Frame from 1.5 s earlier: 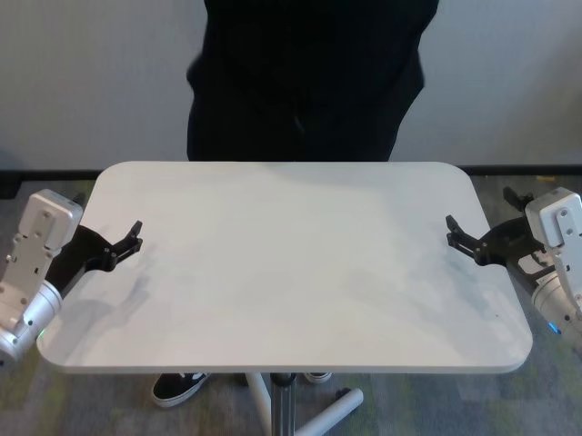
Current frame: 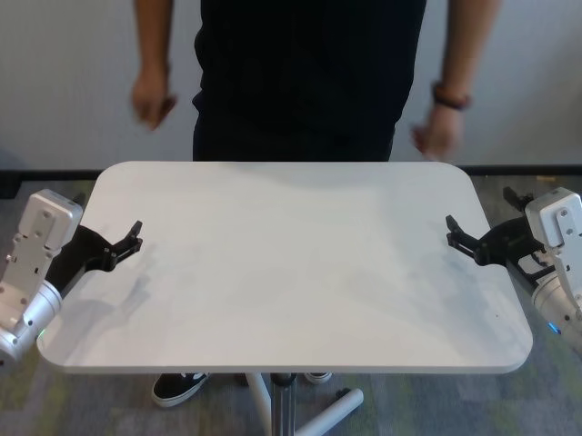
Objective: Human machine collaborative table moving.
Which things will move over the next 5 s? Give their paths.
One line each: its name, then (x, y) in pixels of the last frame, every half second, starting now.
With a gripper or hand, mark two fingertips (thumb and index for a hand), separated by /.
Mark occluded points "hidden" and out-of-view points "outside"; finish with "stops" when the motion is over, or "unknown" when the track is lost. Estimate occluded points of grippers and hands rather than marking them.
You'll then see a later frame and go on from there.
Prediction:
left gripper: (82, 194)/(140, 223) (79, 193)/(138, 223) (76, 193)/(136, 223) (74, 192)/(134, 223) (61, 216)/(120, 255) (33, 250)/(90, 296) (19, 286)/(71, 337) (27, 321)/(73, 374) (46, 340)/(83, 397) (55, 333)/(82, 386) (73, 340)/(95, 390)
right gripper: (506, 189)/(448, 217) (505, 188)/(448, 218) (505, 187)/(447, 219) (505, 185)/(447, 221) (483, 211)/(430, 259) (469, 248)/(421, 304) (456, 278)/(415, 339) (439, 306)/(406, 373) (435, 319)/(406, 386) (434, 315)/(408, 381) (434, 321)/(415, 384)
hand on the left: (153, 128)/(143, 123) (147, 150)/(124, 147) (142, 172)/(105, 172) (136, 193)/(86, 196) (132, 192)/(88, 195) stops
hand on the right: (416, 141)/(436, 162) (431, 161)/(452, 176) (446, 181)/(468, 191) (461, 201)/(485, 205) (462, 201)/(481, 203) stops

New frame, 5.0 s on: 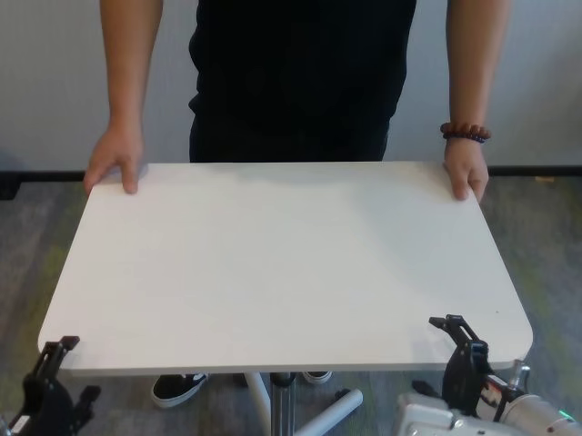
left gripper: (73, 340)/(95, 390) (84, 337)/(107, 387) (96, 335)/(119, 384) (100, 337)/(123, 386) (105, 332)/(126, 380) (112, 328)/(131, 375) (112, 324)/(131, 371) stops
right gripper: (434, 321)/(415, 384) (428, 323)/(417, 383) (423, 324)/(418, 381) (426, 332)/(424, 387) (433, 330)/(431, 383) (436, 326)/(434, 379) (437, 322)/(434, 374) (437, 317)/(435, 369) (439, 312)/(437, 365) (440, 309)/(438, 362) (442, 307)/(439, 360)
hand on the left: (130, 192)/(86, 195) (130, 192)/(87, 195) (131, 192)/(87, 195) (131, 192)/(87, 194) (131, 192)/(87, 194) (129, 193)/(85, 195) (124, 190)/(88, 190) (119, 186)/(91, 185) (117, 184)/(101, 181) (114, 181)/(115, 179) (113, 182)/(117, 179)
hand on the right: (461, 198)/(479, 201) (461, 198)/(479, 201) (461, 199)/(479, 201) (461, 200)/(479, 202) (459, 200)/(481, 203) (457, 198)/(479, 200) (457, 198)/(478, 198) (457, 197)/(477, 197) (459, 194)/(474, 192) (461, 189)/(472, 187) (460, 187)/(471, 187)

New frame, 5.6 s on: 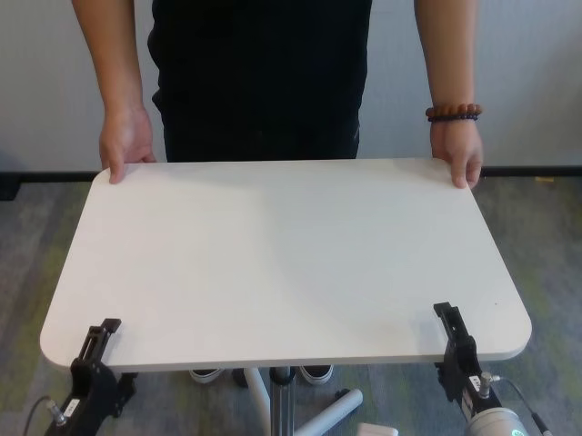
left gripper: (113, 322)/(133, 369) (113, 322)/(133, 369) (113, 322)/(133, 369) (113, 322)/(133, 369) (113, 322)/(133, 369) (113, 322)/(133, 369) (114, 323)/(132, 366) (115, 324)/(131, 362) (119, 330)/(127, 352) stops
right gripper: (442, 306)/(439, 360) (442, 306)/(439, 360) (442, 306)/(439, 360) (442, 306)/(439, 360) (442, 306)/(439, 360) (442, 306)/(439, 360) (442, 308)/(439, 356) (441, 311)/(439, 351) (441, 317)/(439, 340) stops
hand on the left: (115, 183)/(116, 179) (115, 183)/(116, 179) (116, 183)/(112, 179) (116, 183)/(107, 179) (118, 182)/(105, 178) (119, 180)/(102, 177) (120, 180)/(102, 176) (119, 180)/(104, 176) (118, 178)/(118, 176) (125, 178)/(122, 176) (127, 179)/(121, 176)

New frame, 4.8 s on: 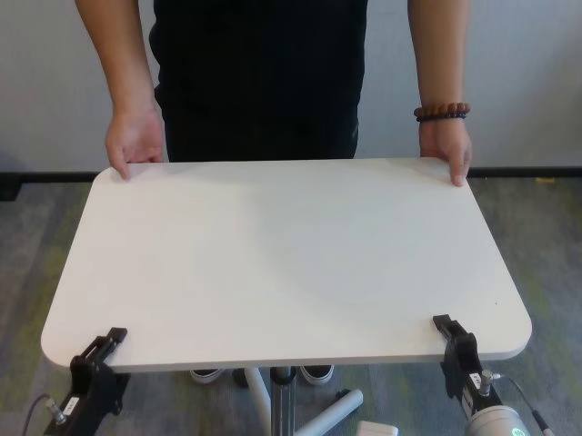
white rolling table: (286, 272) (286, 272) (286, 272) (300, 267) (299, 259) (295, 248) (293, 233) (290, 217) (290, 206) (291, 197) (289, 191)
left gripper: (119, 332)/(126, 350) (120, 332)/(126, 350) (120, 333)/(126, 351) (121, 333)/(128, 351) (127, 321)/(133, 339) (134, 303)/(140, 322) (142, 281)/(148, 299) (150, 258)/(155, 276) (161, 242)/(165, 261) (172, 231)/(176, 250) (182, 223)/(186, 241)
right gripper: (441, 319)/(439, 338) (441, 319)/(439, 338) (442, 320)/(440, 339) (458, 309)/(455, 328) (460, 299)/(458, 318) (458, 288)/(455, 307) (455, 273)/(452, 292) (451, 258)/(449, 276) (449, 243)/(446, 261) (446, 228)/(444, 247) (441, 220)/(439, 238)
hand on the left: (126, 179)/(121, 176) (128, 179)/(122, 176) (129, 178)/(122, 176) (137, 177)/(128, 173) (137, 167)/(129, 164) (134, 152)/(128, 150) (131, 132)/(126, 130) (129, 112)/(125, 111) (133, 100)/(123, 99) (142, 95)/(121, 93) (144, 88)/(118, 87)
hand on the right: (457, 185)/(465, 179) (458, 186)/(465, 179) (459, 185)/(465, 179) (471, 174)/(477, 168) (475, 165)/(483, 160) (477, 158)/(487, 153) (477, 150)/(490, 147) (477, 143)/(493, 141) (476, 134)/(492, 133) (473, 123)/(489, 123) (467, 118)/(483, 119)

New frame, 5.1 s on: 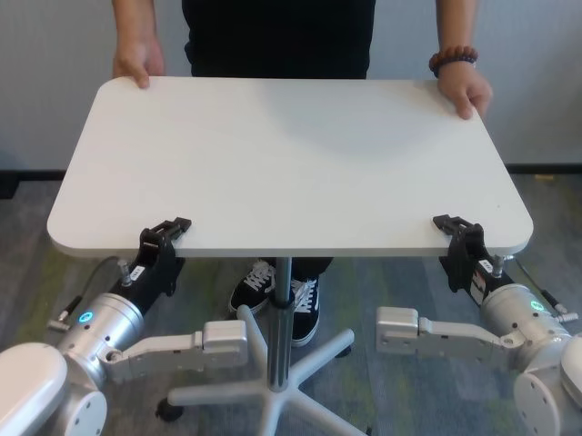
white rolling table: (288, 191) (290, 187) (292, 183) (294, 180) (302, 182) (310, 183) (315, 181) (316, 184) (317, 187) (318, 190) (319, 192)
left gripper: (184, 222)/(187, 240) (188, 213)/(192, 231) (194, 205)/(197, 223) (197, 202)/(200, 220) (205, 201)/(208, 219) (214, 200)/(217, 218) (218, 200)/(221, 218) (221, 200)/(224, 219) (223, 201)/(226, 219) (224, 203)/(227, 222) (226, 207)/(228, 225)
right gripper: (440, 219)/(437, 237) (433, 211)/(431, 229) (429, 205)/(426, 223) (428, 205)/(425, 223) (432, 205)/(430, 223) (438, 203)/(435, 221) (440, 204)/(437, 222) (439, 208)/(437, 226) (439, 212)/(436, 230) (437, 215)/(434, 233) (435, 217)/(433, 235)
hand on the left: (144, 86)/(117, 85) (149, 89)/(123, 88) (152, 87)/(127, 85) (137, 86)/(120, 83) (144, 89)/(122, 89) (157, 92)/(133, 90) (163, 91)/(141, 89) (168, 94)/(146, 91) (173, 99)/(151, 93) (175, 102)/(154, 96) (176, 105)/(155, 99)
hand on the right: (466, 118)/(482, 119) (462, 117)/(478, 117) (461, 115)/(477, 115) (463, 114)/(480, 114) (468, 115)/(484, 115) (472, 115)/(488, 115) (475, 113)/(491, 112) (476, 119)/(492, 119) (476, 127)/(492, 128) (476, 131)/(492, 132) (475, 132)/(491, 134)

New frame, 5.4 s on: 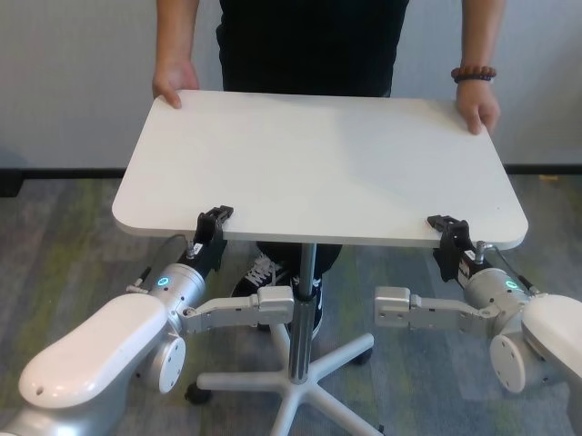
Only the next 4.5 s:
white rolling table: (319, 193) (317, 192) (316, 192) (316, 192) (314, 193) (300, 194) (296, 194) stops
left gripper: (226, 209)/(229, 227) (225, 208)/(228, 226) (225, 207)/(227, 225) (225, 205)/(227, 223) (224, 195)/(228, 233) (224, 188)/(229, 238) (213, 196)/(220, 246) (202, 203)/(212, 253) (186, 218)/(210, 264) (165, 238)/(214, 278)
right gripper: (434, 219)/(431, 237) (433, 218)/(430, 236) (433, 218)/(430, 236) (433, 219)/(430, 237) (433, 217)/(429, 243) (432, 211)/(427, 253) (426, 221)/(421, 267) (420, 231)/(415, 281) (419, 239)/(402, 293) (422, 247)/(386, 302)
hand on the left: (176, 107)/(156, 101) (175, 106)/(154, 100) (175, 105)/(154, 99) (176, 104)/(156, 98) (173, 106)/(154, 100) (162, 108)/(143, 101) (156, 110)/(137, 102) (151, 111)/(131, 104) (136, 112)/(125, 116) (114, 113)/(118, 134)
hand on the right: (475, 134)/(490, 134) (473, 132)/(488, 134) (473, 133)/(488, 134) (474, 134)/(488, 134) (470, 134)/(485, 134) (457, 131)/(472, 132) (450, 128)/(465, 128) (444, 125)/(458, 124) stops

